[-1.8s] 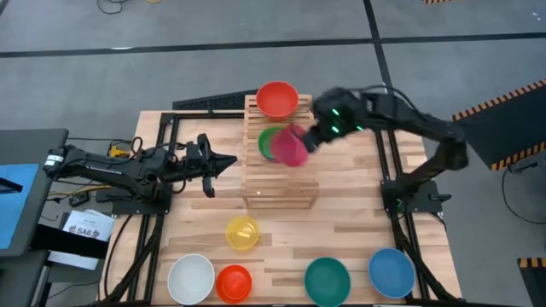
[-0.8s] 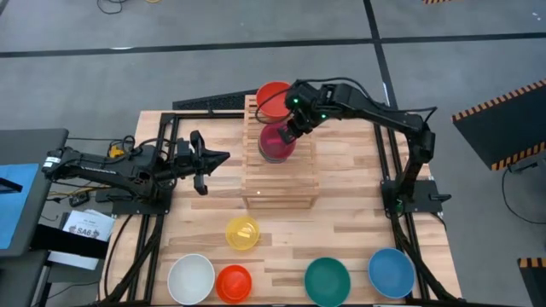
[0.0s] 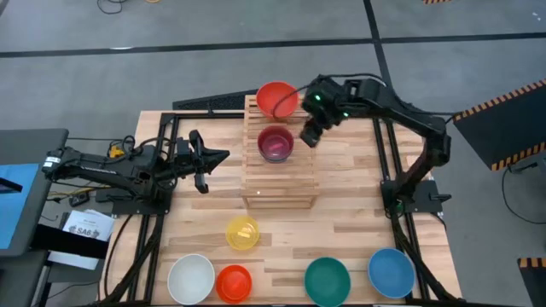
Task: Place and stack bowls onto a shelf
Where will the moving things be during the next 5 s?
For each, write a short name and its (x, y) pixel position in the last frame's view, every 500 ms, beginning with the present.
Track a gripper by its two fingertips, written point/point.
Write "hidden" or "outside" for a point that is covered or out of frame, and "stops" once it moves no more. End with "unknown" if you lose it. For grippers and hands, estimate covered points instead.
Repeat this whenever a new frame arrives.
translucent yellow bowl: (242, 233) (242, 233) (242, 233) (242, 233) (242, 233) (242, 233) (228, 220) (246, 172) (271, 140) (276, 139) (276, 142)
robot's left gripper: (229, 152)/(229, 152) (230, 153)/(230, 153) (231, 156)/(231, 156) (219, 191)/(221, 200) (222, 214)/(229, 222) (226, 223)/(231, 229) (222, 217)/(222, 217) (239, 154)/(239, 154) (269, 127)/(269, 127) (268, 126)/(268, 126) (267, 114)/(271, 121)
robot's right gripper: (302, 133)/(309, 125) (325, 168)/(330, 160) (321, 169)/(326, 161) (322, 169)/(326, 161) (323, 170)/(328, 162) (324, 171)/(329, 162) (324, 167)/(330, 159) stops

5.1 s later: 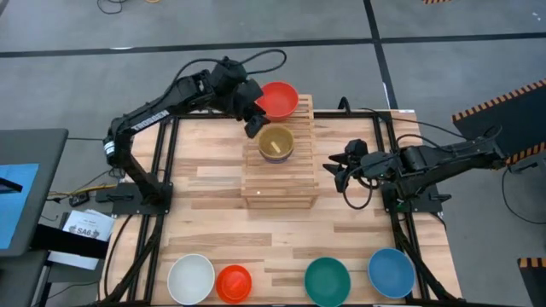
small orange bowl: (234, 284) (234, 284) (234, 284) (234, 284) (234, 284) (234, 283) (233, 278) (233, 269) (244, 225) (262, 169) (276, 136)
robot's left gripper: (266, 113)/(270, 121) (248, 134)/(249, 143) (234, 150)/(234, 160) (243, 201)/(241, 211) (245, 248)/(242, 258) (241, 260)/(238, 271) (239, 254)/(236, 265) (238, 249)/(238, 254) (241, 230)/(241, 230) (255, 140)/(255, 140) (270, 127)/(270, 127)

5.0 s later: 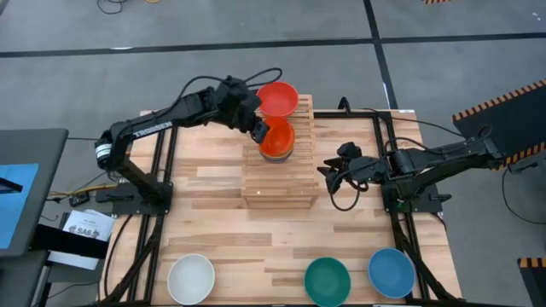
teal bowl: (327, 281) (327, 281) (327, 281) (327, 281) (327, 281) (327, 281) (329, 281) (331, 281) (328, 268) (297, 122) (283, 85)
robot's left gripper: (270, 127)/(270, 127) (270, 127)/(270, 127) (260, 113)/(264, 118) (235, 115)/(237, 123) (234, 142)/(235, 150) stops
robot's right gripper: (317, 168)/(324, 162) (318, 169)/(324, 162) (317, 169)/(323, 162) (313, 166)/(318, 160) (312, 168)/(318, 161) (330, 224)/(333, 217) (338, 268)/(342, 259) (336, 269)/(340, 263) (334, 264)/(334, 263) (304, 108)/(305, 108) (299, 84)/(299, 85)

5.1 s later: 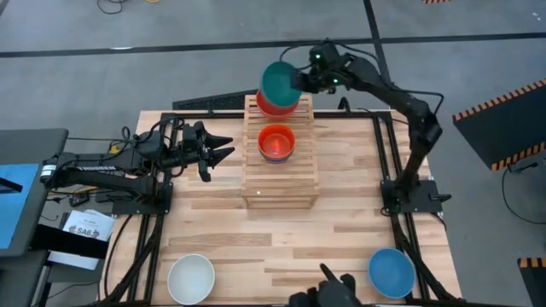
teal bowl: (281, 84) (281, 88) (280, 91) (278, 95) stops
white bowl: (191, 279) (191, 279) (191, 279) (191, 279) (191, 279) (191, 279) (191, 279) (191, 279) (187, 279) (179, 279) (231, 172)
robot's left gripper: (233, 139)/(235, 147) (233, 138)/(235, 146) (232, 137)/(234, 145) (232, 136)/(234, 144) (232, 136)/(234, 144) (232, 136)/(234, 144) (227, 170)/(227, 178) (203, 234)/(200, 244) (194, 254)/(191, 263) (191, 257)/(191, 258) (227, 163)/(227, 163)
robot's right gripper: (297, 88)/(297, 88) (295, 89)/(297, 89) (293, 91)/(298, 91) (299, 88)/(308, 86) (314, 115)/(320, 109) (321, 142)/(323, 132) (318, 141)/(321, 132) (317, 142)/(321, 133) stops

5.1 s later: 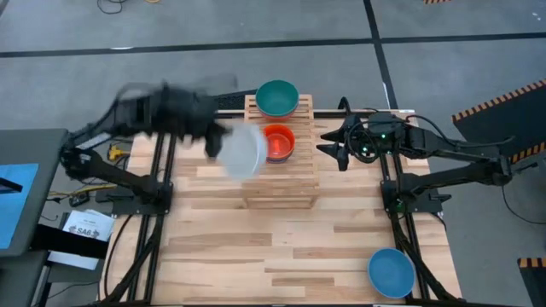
white bowl: (241, 151) (275, 87) (276, 89) (277, 91) stops
robot's left gripper: (232, 132)/(232, 132) (260, 75)/(260, 75) (264, 81)/(265, 81) (261, 68)/(269, 72) (268, 57)/(269, 59) (279, 57)/(279, 57) (270, 62)/(270, 62) (263, 73)/(263, 73) (260, 60)/(260, 60) (243, 101)/(243, 101) (222, 119)/(222, 119)
robot's right gripper: (317, 146)/(321, 137) (309, 148)/(313, 139) (314, 147)/(317, 138) (314, 148)/(317, 139) (314, 148)/(316, 139) (314, 148)/(316, 139) (314, 146)/(317, 137) (314, 146)/(317, 137) (313, 129)/(318, 122) (309, 126)/(314, 118) (308, 132)/(312, 124)

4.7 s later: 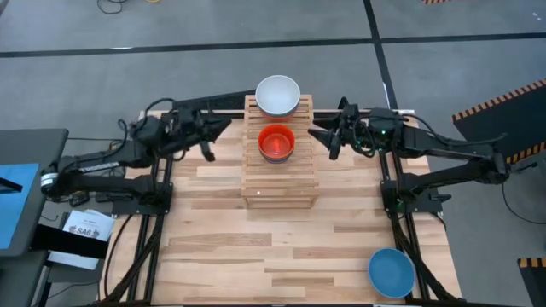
blue bowl: (392, 273) (392, 273) (392, 273) (392, 273) (392, 274) (358, 219) (315, 150) (287, 104) (281, 92) stops
robot's left gripper: (232, 118)/(232, 118) (223, 120)/(223, 120) (226, 126)/(226, 126) stops
robot's right gripper: (309, 130)/(313, 122) (311, 161)/(310, 153) (357, 240)/(361, 229) (386, 255)/(387, 242) (385, 260)/(385, 246) (378, 260)/(378, 259) (320, 194)/(320, 194) (299, 88)/(299, 88) (297, 94)/(299, 94) (297, 88)/(300, 88) (290, 73)/(300, 74)

